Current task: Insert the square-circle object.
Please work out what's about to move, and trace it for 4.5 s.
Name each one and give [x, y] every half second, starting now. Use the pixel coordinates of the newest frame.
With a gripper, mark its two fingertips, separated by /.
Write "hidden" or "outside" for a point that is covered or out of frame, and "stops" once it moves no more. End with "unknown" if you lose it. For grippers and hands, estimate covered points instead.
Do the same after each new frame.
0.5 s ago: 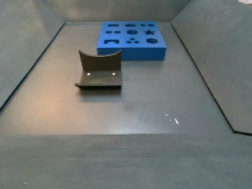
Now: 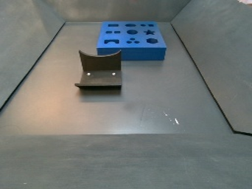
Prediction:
red square-circle peg: hidden hidden [150, 4] [152, 7] [153, 11] [152, 12] [150, 12] [149, 13] [150, 17] [150, 19]
robot gripper: outside outside outside [155, 4]/[150, 2] [154, 8]/[152, 5] [153, 9]/[152, 6] [151, 9]/[150, 7] [150, 10]/[149, 8] [151, 15]/[150, 12] [150, 17]/[150, 15]

